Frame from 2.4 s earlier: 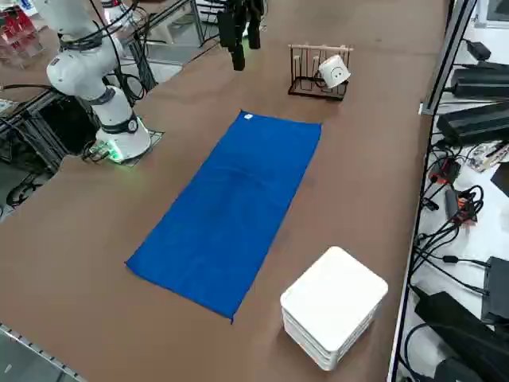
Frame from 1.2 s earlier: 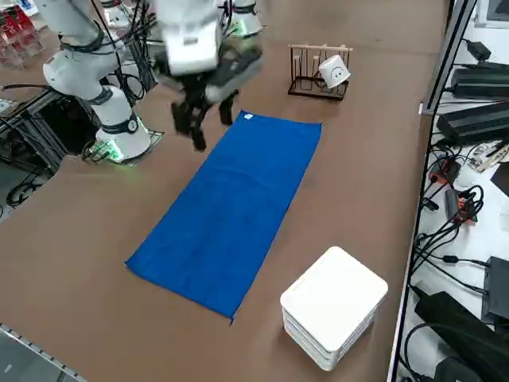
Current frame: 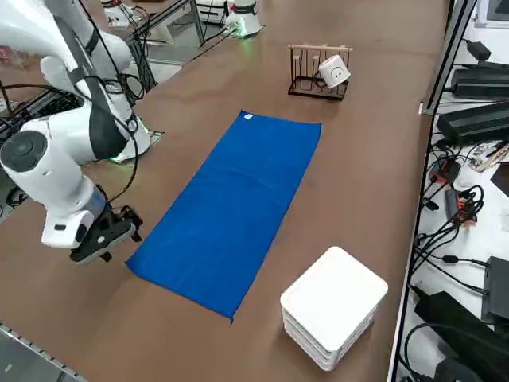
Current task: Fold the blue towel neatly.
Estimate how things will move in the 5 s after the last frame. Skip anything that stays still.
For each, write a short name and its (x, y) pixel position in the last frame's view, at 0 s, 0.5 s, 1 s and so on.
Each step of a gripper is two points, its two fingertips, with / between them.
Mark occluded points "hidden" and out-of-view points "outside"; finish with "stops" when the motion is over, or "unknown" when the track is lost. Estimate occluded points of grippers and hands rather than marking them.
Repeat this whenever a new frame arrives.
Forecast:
gripper: (107, 258)/(138, 238) (107, 265)/(136, 248) (104, 270)/(132, 255) (110, 271)/(137, 258) (112, 270)/(138, 258) (114, 270)/(139, 258) (115, 271)/(139, 260) (118, 271)/(135, 264) (127, 268)/(128, 267) (132, 265)/(133, 264) (135, 254)/(136, 254)

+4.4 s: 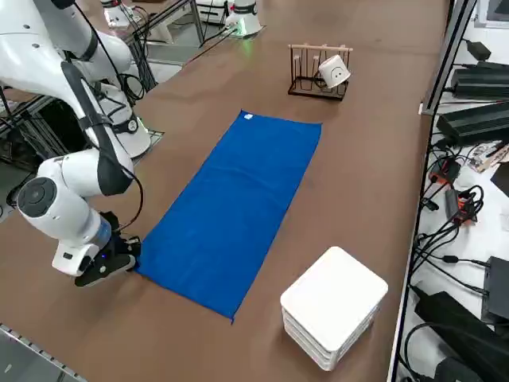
blue towel: (228, 212) (230, 211) (231, 210) (238, 202) (245, 193) (250, 184) (254, 174) (257, 165) (259, 160) (261, 155) (262, 154)
gripper: (132, 266)/(132, 266) (133, 257)/(133, 257) (153, 246)/(153, 245) (182, 213)/(182, 212) (211, 181)/(211, 181) (229, 149)/(229, 148) (227, 130)/(228, 129) (232, 112)/(232, 111) (236, 101)/(236, 101) (241, 96)/(241, 95) (243, 95)/(243, 95)

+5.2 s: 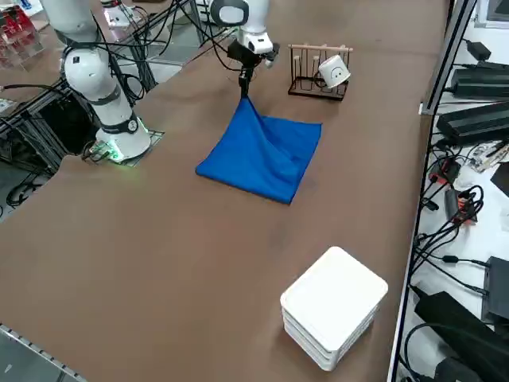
gripper: (245, 96)/(245, 96) (245, 97)/(245, 97) (243, 97)/(243, 96) (247, 99)/(249, 94) (254, 90)/(263, 80) (269, 110)/(278, 102) (280, 125)/(290, 118) (287, 135)/(296, 130) (290, 144)/(299, 139) stops

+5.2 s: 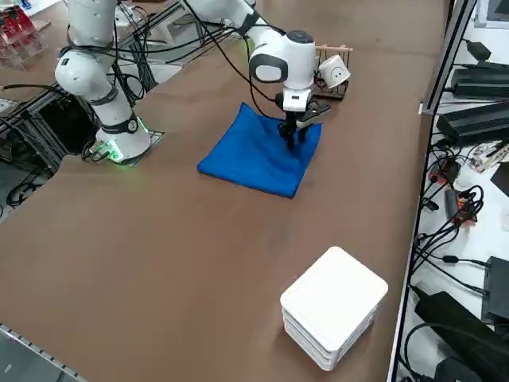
gripper: (291, 148)/(300, 143) (290, 149)/(300, 144) (290, 148)/(300, 144) (289, 149)/(299, 144) (285, 150)/(295, 146) (284, 151)/(293, 146) (283, 152)/(292, 147) (282, 153)/(292, 148) stops

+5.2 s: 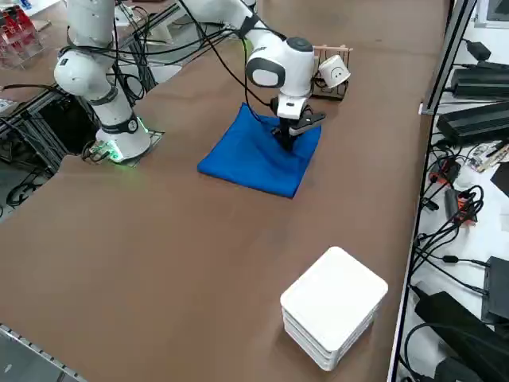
gripper: (286, 152)/(288, 151) (287, 151)/(288, 151) (295, 143)/(295, 143) (306, 132)/(307, 132) (310, 122)/(311, 121) (315, 117)/(316, 117) (321, 112)/(322, 112) (319, 113)/(319, 113) (323, 110)/(324, 109) (323, 111)/(323, 111) (326, 112)/(327, 111)

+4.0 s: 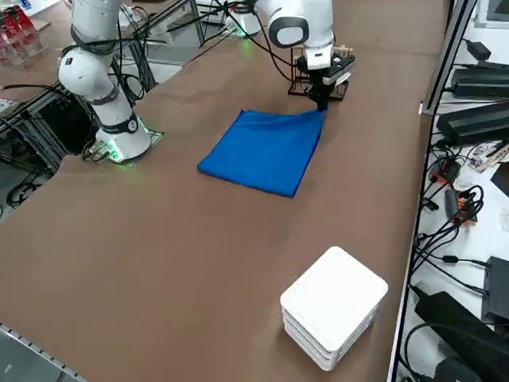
gripper: (323, 110)/(324, 109) (323, 111)/(323, 111) (326, 112)/(327, 111) (323, 114)/(333, 106) (316, 104)/(333, 94) (311, 101)/(327, 89) (291, 103)/(307, 87) (270, 92)/(290, 72) (252, 62)/(273, 42) (229, 55)/(251, 36) (227, 53)/(247, 35)

